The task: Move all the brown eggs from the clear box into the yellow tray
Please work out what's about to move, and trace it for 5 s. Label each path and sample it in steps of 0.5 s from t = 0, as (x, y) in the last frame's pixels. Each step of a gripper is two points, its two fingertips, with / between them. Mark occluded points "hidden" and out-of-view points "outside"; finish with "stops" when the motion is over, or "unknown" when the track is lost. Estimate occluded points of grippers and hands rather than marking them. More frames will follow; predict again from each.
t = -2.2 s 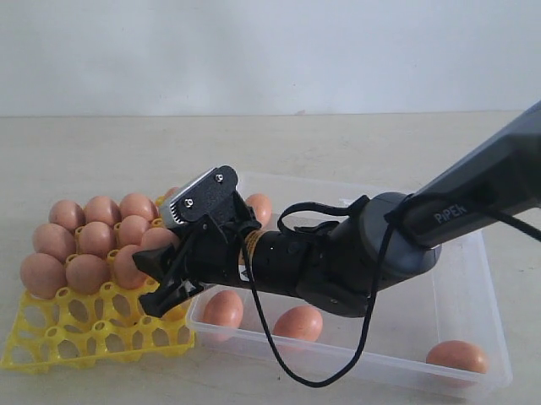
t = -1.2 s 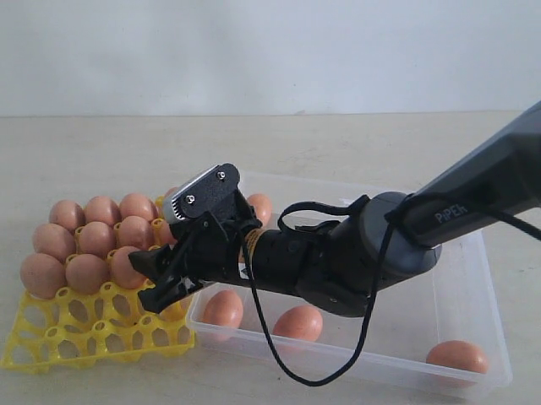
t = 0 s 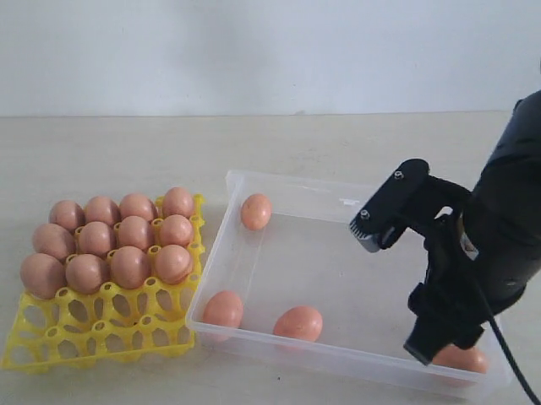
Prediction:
brown egg: (457, 359) (457, 359) (457, 359) (457, 359) hidden hidden hidden hidden hidden (258, 179) (112, 203)
robot's right gripper: (431, 322)/(467, 273) (481, 370)/(484, 302) (467, 349)/(463, 284) (466, 355)/(461, 290) (464, 365)/(456, 302) (461, 372)/(452, 310) (459, 383)/(451, 322) (461, 373)/(457, 326) (403, 289)/(414, 246) (240, 193)/(271, 155) (95, 225)/(138, 188)

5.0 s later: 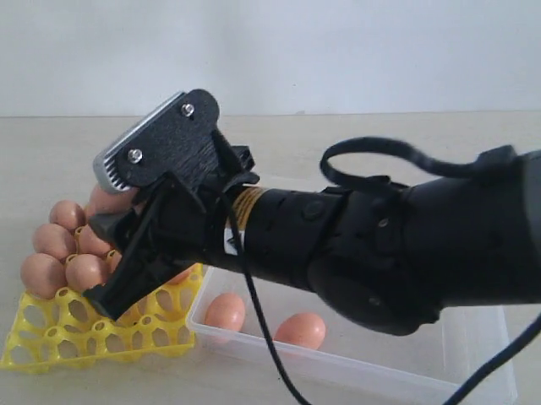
brown egg: (112, 203) (42, 254) hidden hidden (20, 307) (22, 305) (23, 305) (22, 306) (22, 307) hidden (34, 316)
robot's right gripper: (95, 225)/(138, 188) (22, 277)/(64, 237) outside/(25, 273) outside/(33, 293) outside/(24, 287) (3, 328)/(39, 289) (2, 327)/(38, 289) (4, 330)/(40, 292) (4, 330)/(40, 292) outside/(40, 279) (29, 249)/(80, 203)

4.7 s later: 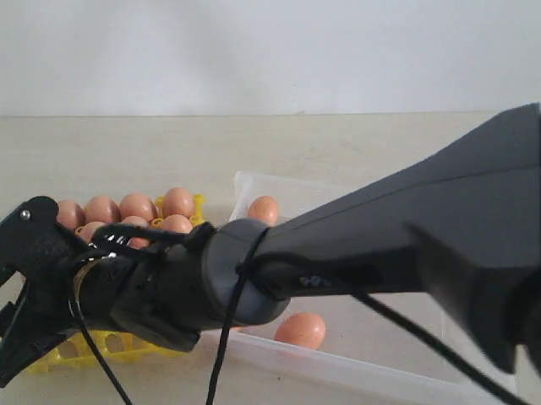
brown egg: (300, 332) (300, 332) (300, 332) (300, 332) (300, 332) (294, 330) (290, 328) (289, 326) (288, 324) (286, 322) (264, 271)
robot's right gripper: (3, 322)/(48, 274) (154, 224)/(195, 181) (323, 297)/(341, 245) (319, 324)/(312, 266) (317, 333)/(307, 276) (313, 350)/(300, 294) (306, 348)/(292, 293) (291, 343)/(278, 288) (289, 350)/(276, 296) (286, 351)/(274, 298) (272, 328)/(268, 283)

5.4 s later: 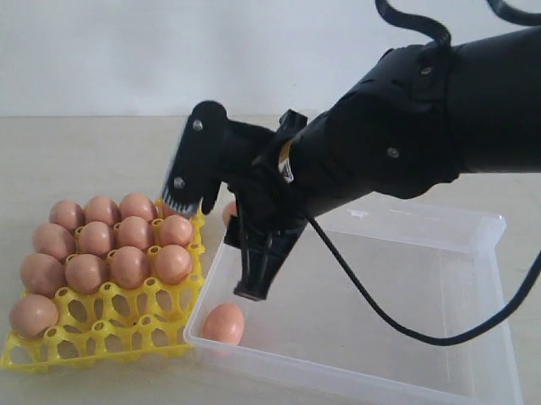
brown egg: (240, 217) (126, 156) (50, 219) (46, 252) (44, 273) (42, 274) (40, 275) (42, 277) (52, 278) (57, 279) (59, 288)
robot's right gripper: (233, 244)/(244, 199) (101, 180)/(143, 143) (19, 239)/(67, 203) (26, 279)/(69, 245) (28, 291)/(69, 257) (25, 318)/(65, 281) (23, 314)/(62, 277) (12, 294)/(52, 259) (27, 287)/(68, 255) (32, 291)/(72, 260) (36, 299)/(76, 267)

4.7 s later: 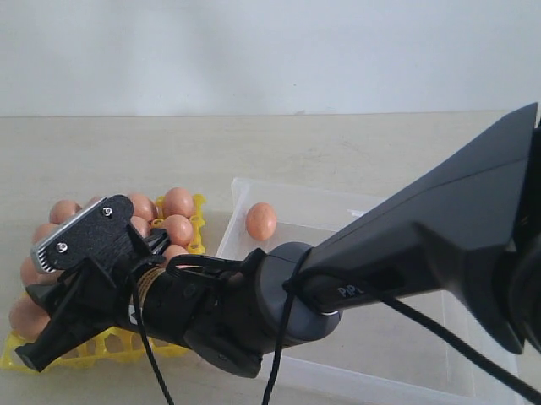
brown egg: (57, 280) (60, 294) hidden (81, 311) stops
robot's right gripper: (31, 294)/(71, 262) (32, 306)/(72, 273) (20, 301)/(77, 254) (182, 179)/(228, 142) (248, 195)/(298, 194) (256, 203)/(302, 211) (250, 206)/(296, 214) (250, 218)/(296, 225) (247, 217)/(292, 223) (246, 220)/(291, 225) (243, 217)/(288, 222)

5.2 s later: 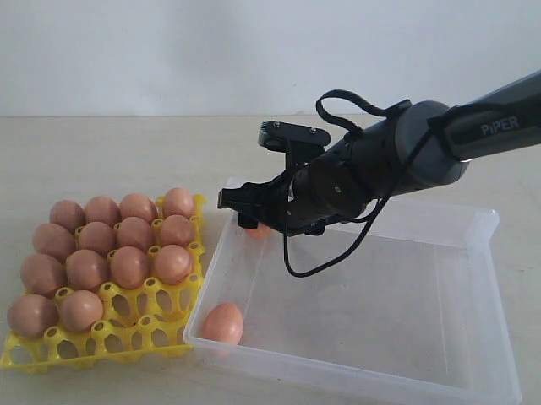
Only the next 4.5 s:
brown egg: (259, 220) (259, 220) (258, 220) (254, 219) (250, 218) (254, 211) (253, 184) (219, 175) (170, 205) (121, 234)
clear plastic box: (353, 294) (353, 294) (352, 294) (349, 290) (345, 285) stops
robot's right gripper: (243, 217)/(288, 221) (244, 218)/(289, 223) (243, 222)/(288, 226) (238, 223)/(283, 226) (235, 217)/(271, 218) (239, 219)/(271, 219) (243, 176)/(278, 170) (191, 185)/(228, 164) (121, 194)/(165, 174) (103, 255)/(145, 223)

